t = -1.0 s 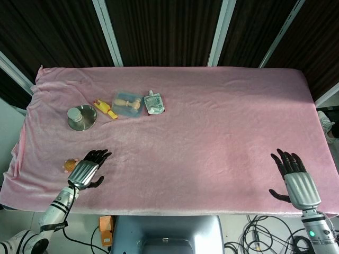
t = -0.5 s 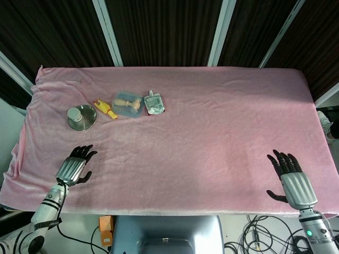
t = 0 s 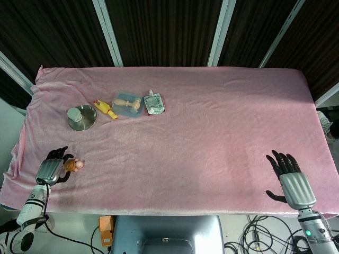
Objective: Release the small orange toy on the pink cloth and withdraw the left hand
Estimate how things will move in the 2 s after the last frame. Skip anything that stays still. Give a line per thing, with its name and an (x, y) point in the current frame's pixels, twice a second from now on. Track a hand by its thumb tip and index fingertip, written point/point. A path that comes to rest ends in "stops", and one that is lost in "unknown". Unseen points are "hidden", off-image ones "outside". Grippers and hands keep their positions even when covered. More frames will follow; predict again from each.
small orange turtle toy: (73, 166) (75, 166) (79, 165) (81, 164) (81, 164)
left robot hand: (69, 172)/(73, 157) (71, 171)/(73, 161) (74, 170)/(77, 160) (75, 172)/(78, 153) (56, 186)/(57, 158)

